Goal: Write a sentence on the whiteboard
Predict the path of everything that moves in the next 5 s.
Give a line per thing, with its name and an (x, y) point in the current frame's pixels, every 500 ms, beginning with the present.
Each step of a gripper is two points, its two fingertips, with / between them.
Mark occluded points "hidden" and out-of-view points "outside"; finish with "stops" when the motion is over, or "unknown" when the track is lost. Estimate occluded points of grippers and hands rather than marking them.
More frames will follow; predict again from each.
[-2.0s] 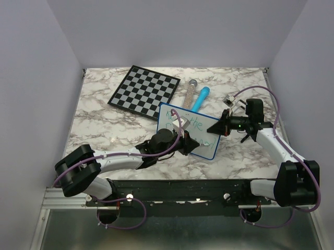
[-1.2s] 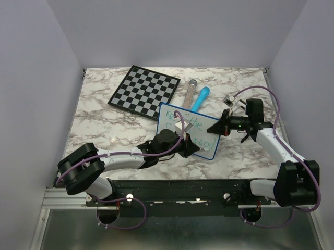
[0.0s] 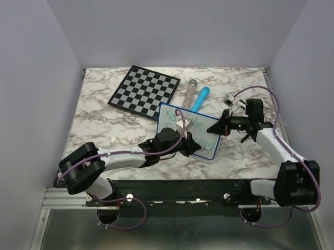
blue-framed whiteboard: (188, 131) (188, 131) (188, 131) (204, 122) (225, 111) (248, 107) (251, 112) stops
thin white marker: (198, 147) (199, 149) (192, 144) (179, 137) (165, 129) (162, 129) (163, 131) (163, 131) stops
robot's left gripper: (200, 145)/(201, 146) (202, 149)/(202, 149) (194, 142)/(195, 142) (172, 133)/(172, 133) (161, 127)/(162, 128) (160, 129)/(161, 130) (161, 130)/(162, 131) (162, 131)/(162, 131) stops
robot's right gripper: (207, 129)/(207, 129) (207, 129)/(207, 129) (207, 130)/(207, 130) (212, 128)/(212, 128) (239, 115)/(239, 115) (266, 112)/(266, 112) (269, 116)/(269, 116) (267, 118)/(268, 118) (265, 122)/(268, 121) (264, 125)/(270, 124) (270, 124)/(280, 122)

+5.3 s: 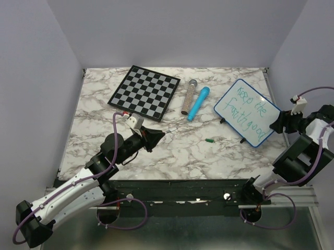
thin white marker: (165, 133) (165, 134) (165, 136) (164, 138) (164, 141) (165, 142) (171, 145) (176, 147) (178, 148) stops
green marker cap: (210, 140) (210, 140) (210, 140) (210, 140) (210, 140) (210, 140) (208, 142) (205, 145) (203, 147) stops
robot's left gripper: (164, 132)/(165, 132) (164, 133)/(164, 134) (164, 135)/(164, 135) (162, 139)/(162, 139) (163, 141)/(163, 141) (164, 141)/(164, 141) (170, 144)/(171, 144) (180, 149)/(180, 149) (182, 148)/(182, 148) stops
robot's right gripper: (271, 126)/(282, 124) (276, 123)/(290, 119) (254, 124)/(265, 114) (213, 142)/(214, 134) (210, 141)/(211, 135) (209, 141)/(209, 137) (207, 143)/(207, 142) (203, 148)/(203, 147) (201, 148)/(201, 147) stops

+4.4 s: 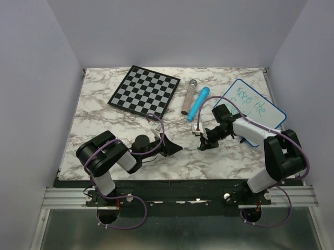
thin white marker: (180, 148) (180, 148) (180, 148) (180, 148) (181, 148) (181, 148) (181, 148) (184, 148) (187, 148) (190, 147) (189, 144)
robot's left gripper: (182, 147)/(182, 147) (182, 147)/(183, 147) (182, 147)/(183, 147) (183, 147)/(183, 148) (183, 148)/(184, 148) (183, 147)/(184, 148) (184, 148)/(184, 148) (185, 148)/(185, 148) (190, 147)/(190, 147) (194, 146)/(194, 147) (183, 144)/(188, 146)

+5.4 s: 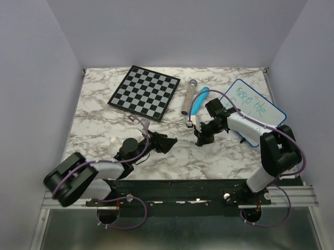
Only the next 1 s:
robot's left gripper: (169, 135)/(177, 139) (144, 126)/(158, 128) (128, 120)/(144, 122)
robot's right gripper: (198, 144)/(198, 143) (203, 146)/(204, 141) (222, 118)/(234, 105)

